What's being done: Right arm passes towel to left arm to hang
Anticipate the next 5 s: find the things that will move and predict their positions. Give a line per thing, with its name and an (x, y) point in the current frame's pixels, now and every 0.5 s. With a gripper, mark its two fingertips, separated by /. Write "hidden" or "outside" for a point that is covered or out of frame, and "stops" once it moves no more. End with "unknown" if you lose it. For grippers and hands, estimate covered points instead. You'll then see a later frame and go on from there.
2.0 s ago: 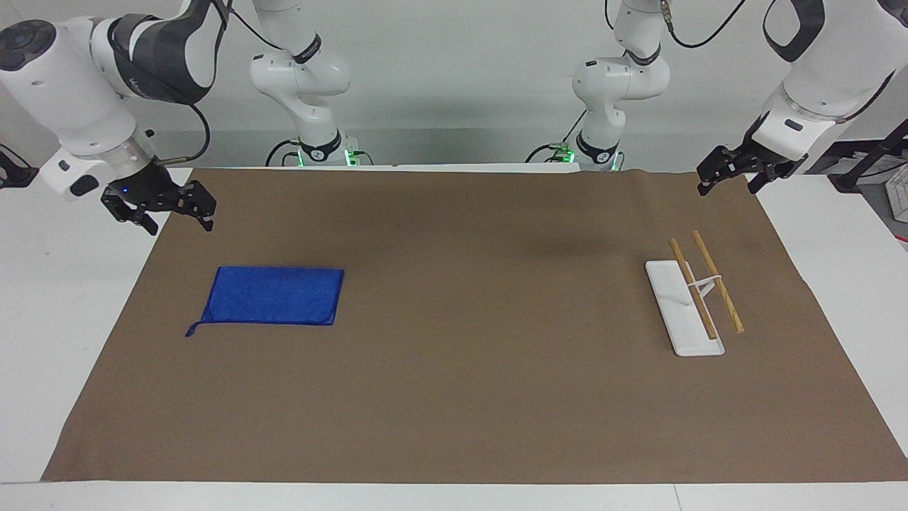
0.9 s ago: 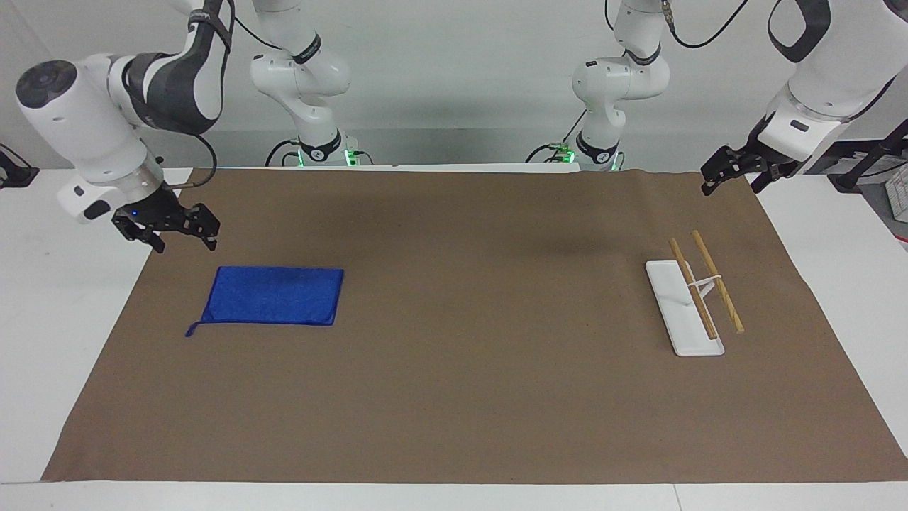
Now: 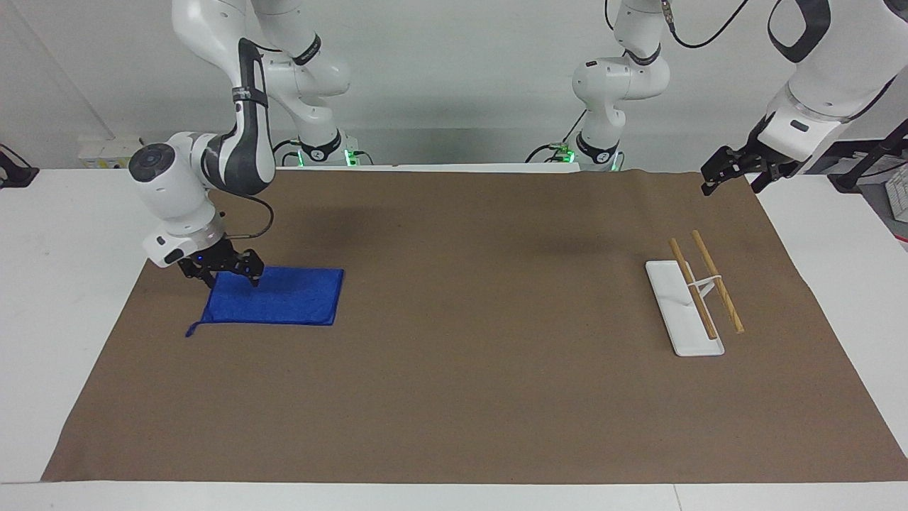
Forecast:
blue towel: (274, 295) (274, 295) (274, 295) (274, 295) (273, 294) (286, 287) (345, 266) (447, 234) (537, 202) (570, 191) (577, 192)
robot's left gripper: (708, 191)/(754, 188) (708, 191)/(754, 188) (708, 191)/(754, 188) (708, 191)/(754, 188) (708, 191)/(754, 188) (708, 191)/(754, 188) (723, 192)/(765, 184) (698, 212)/(705, 185) (651, 224)/(638, 191) (623, 215)/(610, 182) (614, 217)/(604, 193)
robot's right gripper: (214, 286)/(255, 285) (226, 297)/(262, 296) (235, 299)/(266, 297) (239, 298)/(266, 296) (248, 298)/(250, 298) (261, 282)/(263, 282) (332, 252)/(334, 253) (443, 218)/(444, 219) (522, 186)/(522, 187) (563, 175)/(563, 177) (563, 176)/(563, 178)

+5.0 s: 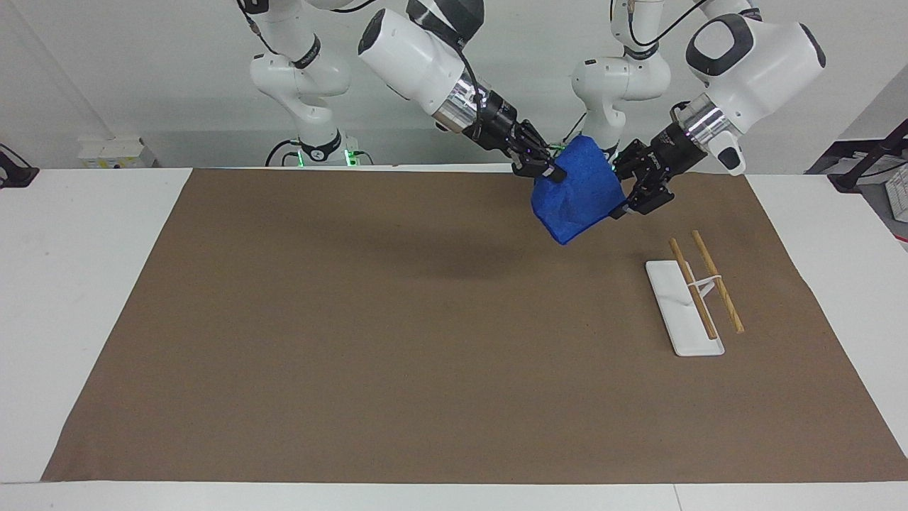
blue towel: (577, 192) (579, 192) (580, 192) (601, 221) (641, 266) (653, 271) (648, 262) (676, 279) (705, 274) (716, 275) (726, 278)
robot's left gripper: (614, 217)/(603, 193) (607, 209)/(607, 207) (609, 209)/(609, 208) (631, 218)/(631, 217) (667, 239)/(667, 238) (662, 244)/(662, 244) (664, 250)/(664, 250) (704, 266)/(705, 266) (734, 263)/(734, 263) (764, 261)/(765, 261) (776, 270)/(776, 270)
robot's right gripper: (563, 176)/(563, 178) (564, 175)/(564, 177) (564, 175)/(564, 178) (559, 162)/(562, 187) (534, 183)/(553, 199) (422, 226)/(462, 229) (290, 240)/(335, 241) (206, 235)/(256, 234) (198, 217)/(249, 218) stops

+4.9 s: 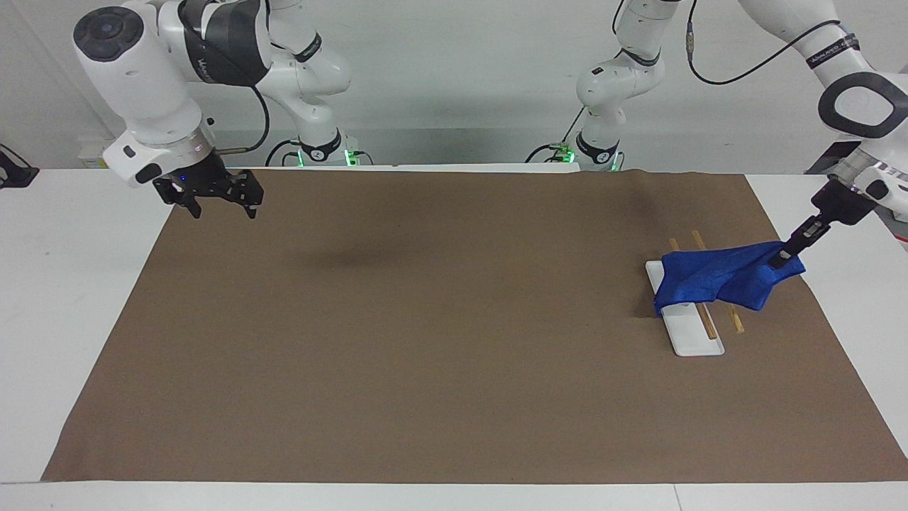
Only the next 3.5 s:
blue towel: (725, 277) (729, 280) (729, 284) (706, 284) (698, 284) stops
robot's left gripper: (776, 264)/(776, 264) (787, 274)/(787, 274) (790, 285)/(789, 283) (799, 288)/(795, 274) (804, 250)/(817, 229) (758, 191)/(788, 176) (710, 154)/(756, 149) (706, 161)/(751, 158)

